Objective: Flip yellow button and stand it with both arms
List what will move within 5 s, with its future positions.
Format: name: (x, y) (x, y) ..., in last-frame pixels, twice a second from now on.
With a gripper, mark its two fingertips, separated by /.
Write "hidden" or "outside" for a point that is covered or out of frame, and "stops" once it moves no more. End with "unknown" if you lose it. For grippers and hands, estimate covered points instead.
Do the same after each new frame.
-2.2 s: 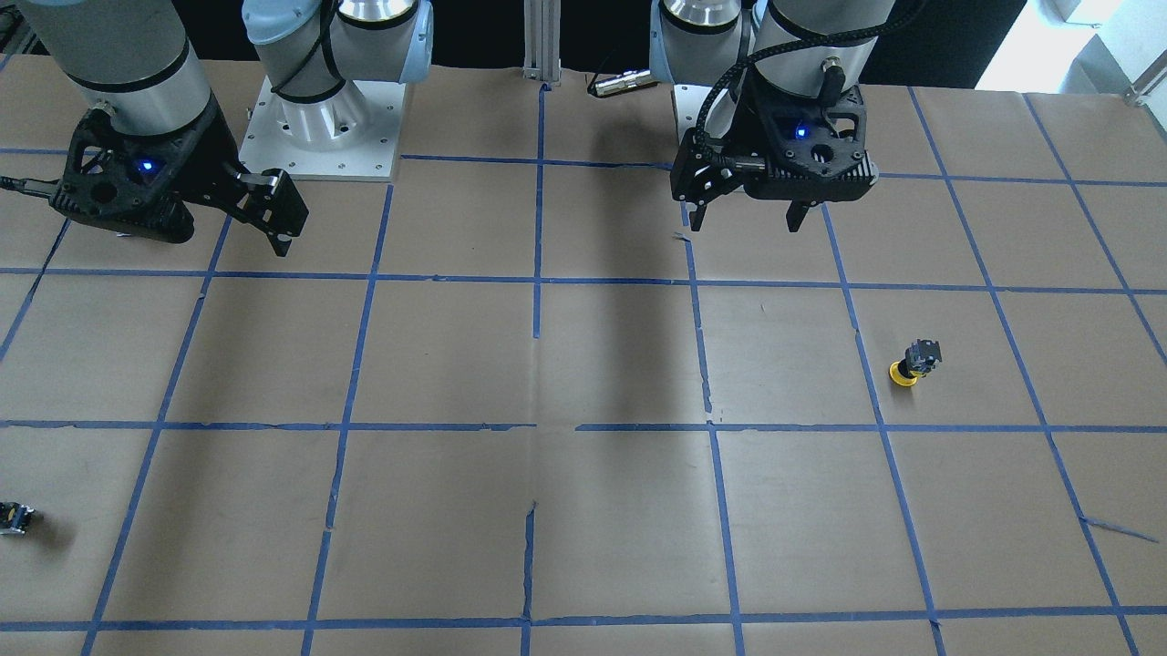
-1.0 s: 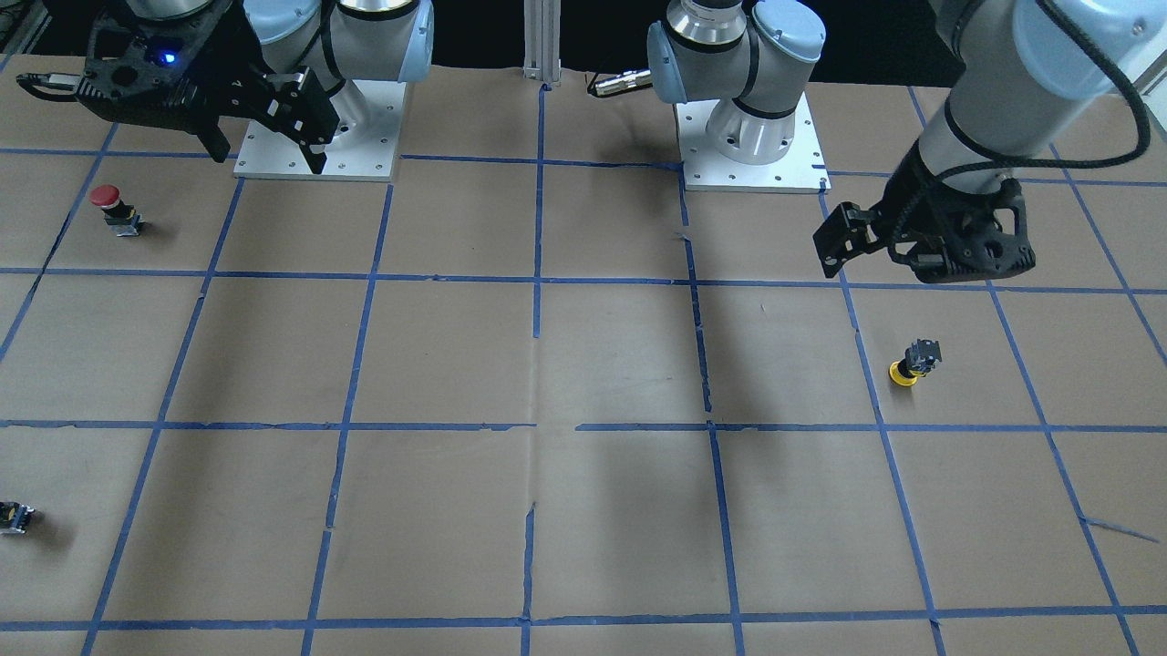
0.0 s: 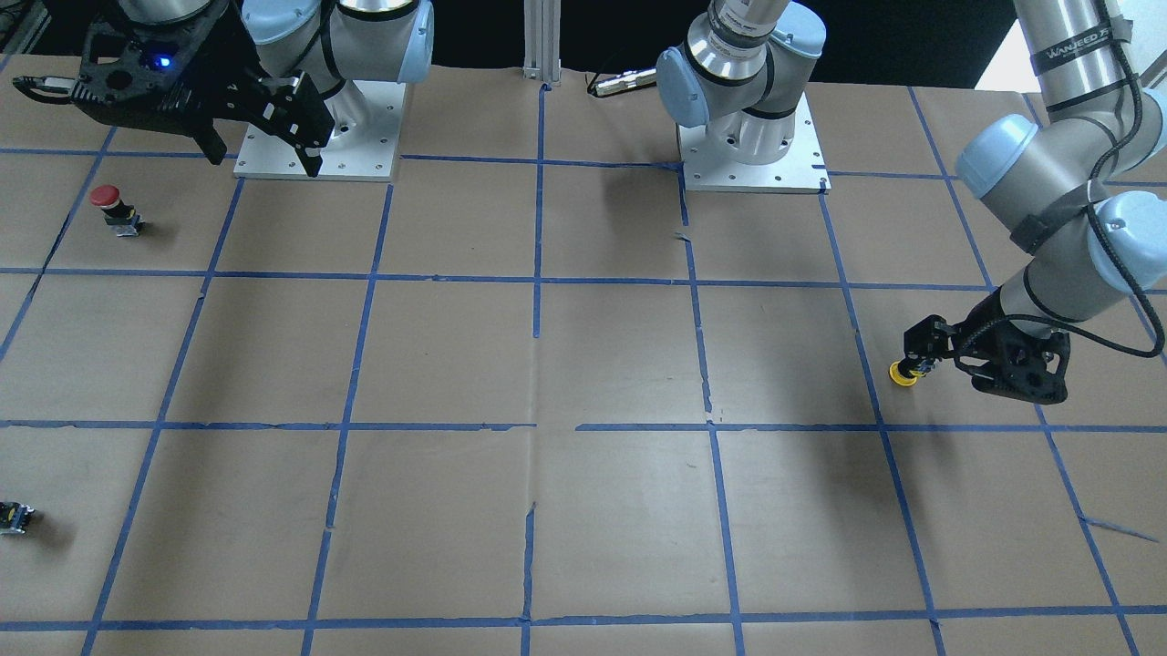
yellow push button: (915, 363) (915, 363) (915, 363) (913, 363) (892, 363) (771, 333) (649, 302) (559, 263) (491, 218) (428, 176) (425, 168)
robot's left gripper: (973, 375)/(908, 362) (952, 370)/(890, 358) (950, 361)/(893, 350) (930, 352)/(908, 348) (915, 354)/(893, 349) (823, 341)/(806, 333) (692, 304)/(677, 293) (554, 235)/(542, 218) (489, 198)/(476, 178) (460, 169)/(447, 147) (451, 155)/(438, 131)
robot's right gripper: (313, 170)/(226, 159) (313, 171)/(226, 158) (344, 176)/(275, 151) (357, 180)/(303, 145) (357, 182)/(305, 146) (358, 182)/(307, 145) (351, 185)/(305, 145) (332, 200)/(300, 155) (334, 196)/(316, 147) (360, 197)/(352, 142) (375, 197)/(371, 141)

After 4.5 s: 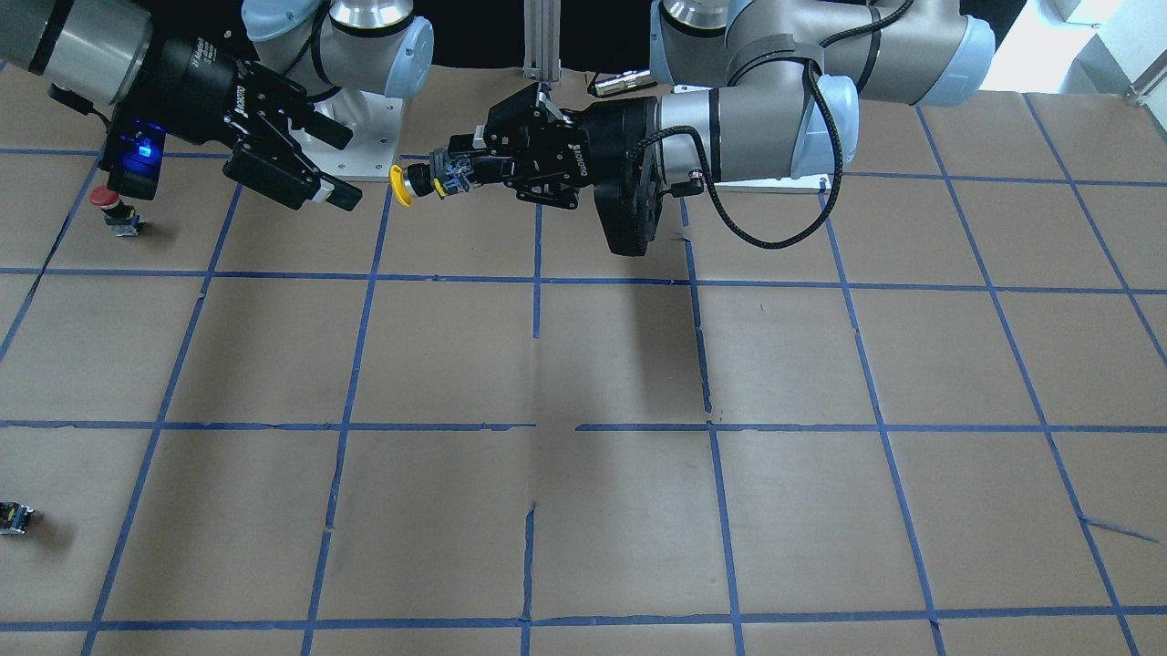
yellow push button: (429, 177) (425, 169) (421, 161) (418, 154) (418, 152) (407, 159) (394, 168) (381, 176) (309, 203) (222, 235) (172, 255)
robot's left gripper: (462, 171)/(449, 149) (452, 156)/(439, 132) (450, 153)/(437, 129) (451, 147)/(437, 123) (451, 145)/(438, 120) (451, 142)/(438, 118) (472, 159)/(438, 97) (481, 166)/(440, 99) (551, 219)/(487, 168) (680, 235)/(602, 214) (787, 236)/(703, 235)
robot's right gripper: (358, 197)/(350, 141) (374, 197)/(370, 141) (389, 196)/(388, 140) (395, 192)/(393, 144) (402, 183)/(401, 157) (401, 182)/(400, 157) (401, 182)/(401, 157) (367, 203)/(365, 182) (295, 225)/(277, 212) (216, 253)/(188, 244) (158, 274)/(127, 264)

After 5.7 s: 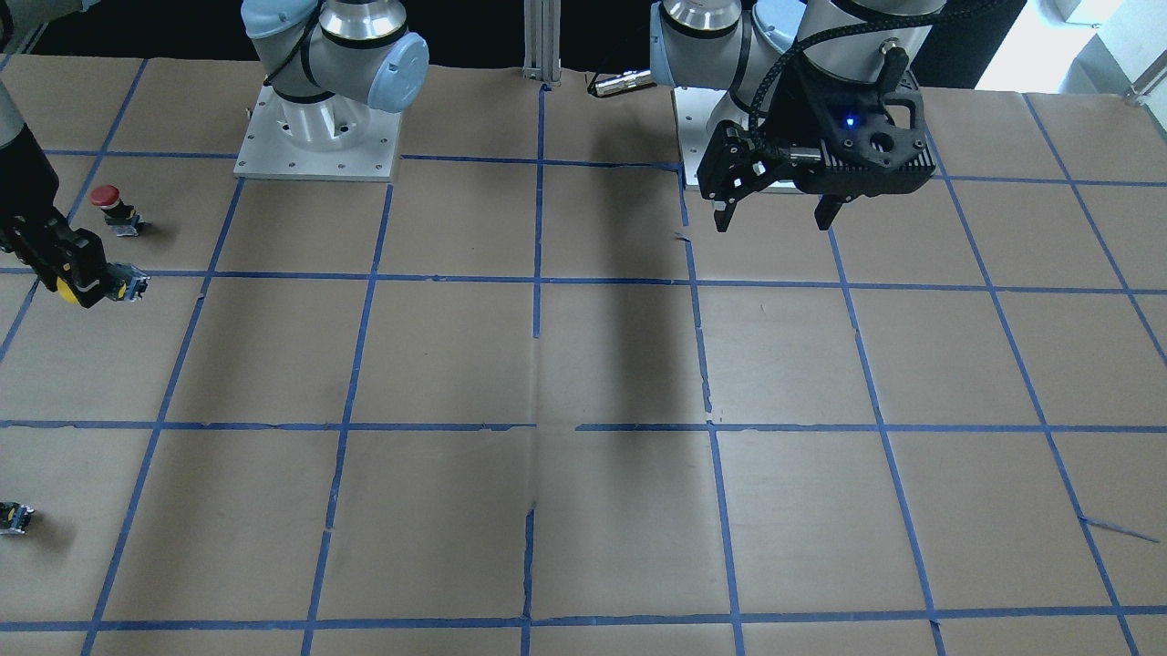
yellow push button: (102, 284) (80, 296) (58, 308) (48, 318) (50, 328) (52, 338) (54, 340) (57, 339) (61, 338) (66, 337) (72, 336)
robot's left gripper: (814, 225)/(723, 227) (815, 233)/(722, 233) (832, 245)/(738, 245) (864, 246)/(771, 248) stops
robot's right gripper: (95, 302)/(66, 288) (61, 309)/(33, 293) (45, 328)/(16, 310) (30, 342)/(3, 322) (28, 362)/(3, 340) (38, 354)/(17, 332) (39, 355)/(21, 332) (46, 351)/(30, 328) (53, 347)/(38, 324) stops

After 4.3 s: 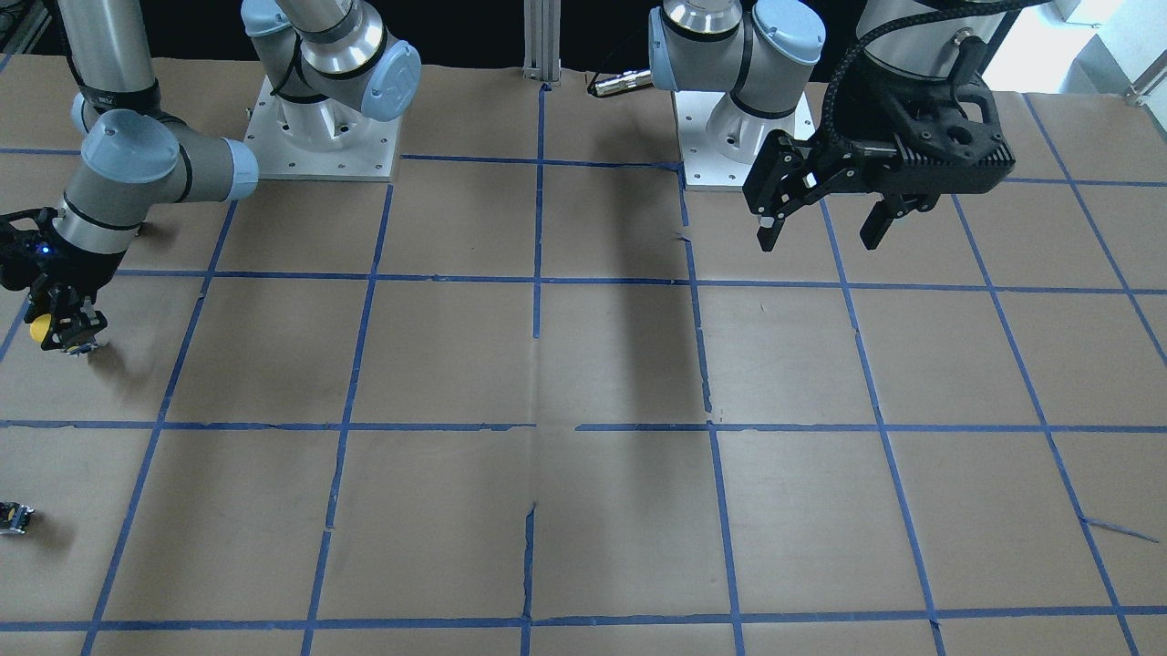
robot's right gripper: (51, 347)/(36, 324) (55, 349)/(41, 326) (57, 351)/(38, 319) (65, 358)/(34, 308) (69, 367)/(36, 318) (49, 336)/(10, 284) (15, 333)/outside (75, 319)/(8, 274) (248, 256)/(166, 233) (310, 208)/(228, 193) (321, 208)/(239, 198)

